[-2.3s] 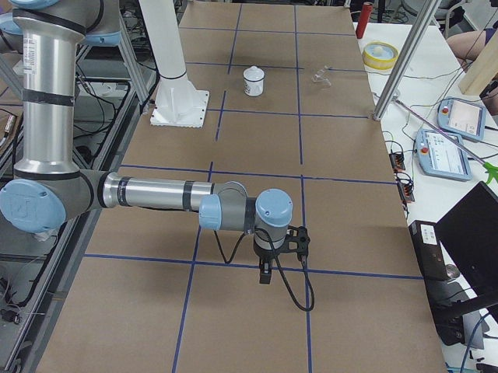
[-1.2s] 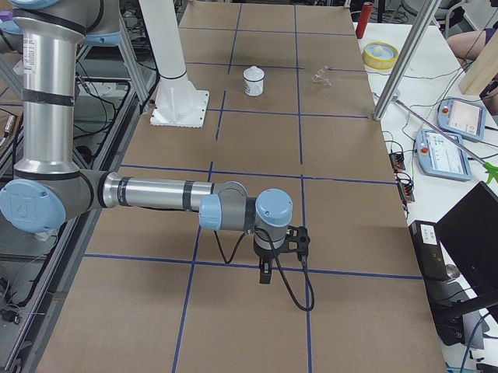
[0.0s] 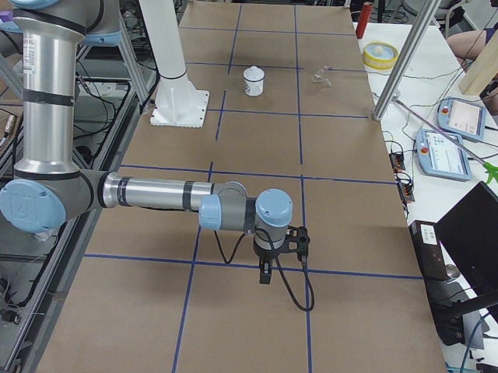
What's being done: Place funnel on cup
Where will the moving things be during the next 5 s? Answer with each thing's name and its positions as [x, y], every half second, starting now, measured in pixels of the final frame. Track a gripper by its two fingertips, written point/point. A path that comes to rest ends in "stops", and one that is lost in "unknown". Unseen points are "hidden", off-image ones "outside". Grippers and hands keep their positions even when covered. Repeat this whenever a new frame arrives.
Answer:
white lid with knob: [254, 72] [254, 72] [254, 72] [254, 72] [254, 72] [254, 72] [254, 72] [254, 72] [254, 72] [255, 68] [258, 59]
right gripper: outside outside outside outside [279, 44]/[279, 38] [267, 58]/[267, 51] [255, 71]/[255, 65] [253, 73]/[253, 67] [254, 72]/[254, 68] [255, 67]/[255, 63] [258, 57]/[258, 54]

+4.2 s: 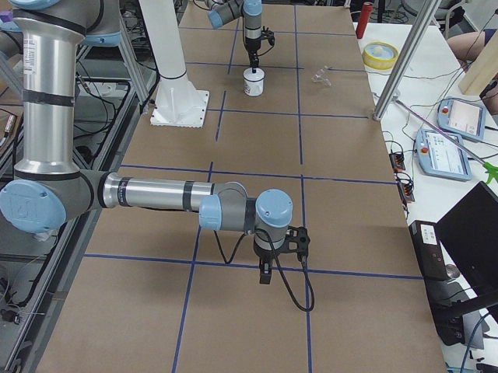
white lid with knob: [254, 72] [256, 63] [259, 55] [261, 52] [262, 60] [262, 68] stops
right gripper: [254, 72]/[254, 68] [256, 63]/[256, 59] [259, 53]/[259, 49] [261, 50]/[261, 46] [262, 58]/[262, 54] [263, 65]/[263, 62] [273, 60]/[271, 55] [283, 55]/[280, 49] [294, 56]/[295, 49] [306, 60]/[312, 53] [317, 64]/[330, 57]

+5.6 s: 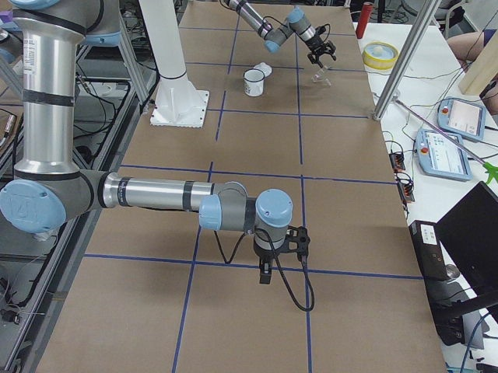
clear glass funnel: [321, 77] [321, 69] [320, 61] [318, 54] [295, 56] [273, 58] [254, 60] [252, 65] [251, 69] stops
right gripper: [322, 68]/[335, 60] [323, 60]/[333, 54] [325, 52]/[331, 49] [324, 45]/[327, 44] [303, 51]/[306, 50] [281, 57]/[284, 55] [263, 62]/[265, 61] [262, 68]/[264, 66] [261, 73]/[264, 71] [261, 75]/[264, 73] [264, 70]/[269, 71]

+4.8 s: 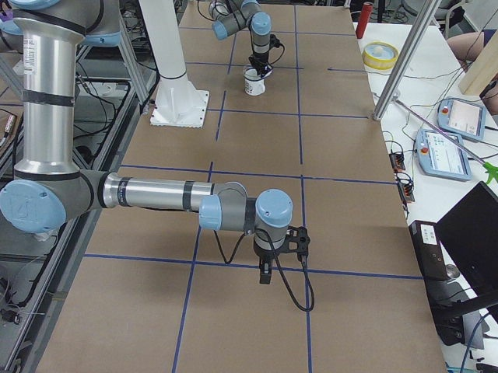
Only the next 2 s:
right gripper: [261, 76]/[265, 74] [269, 60]/[278, 65] [284, 46]/[291, 50] [303, 33]/[301, 29] [305, 12]/[305, 7]

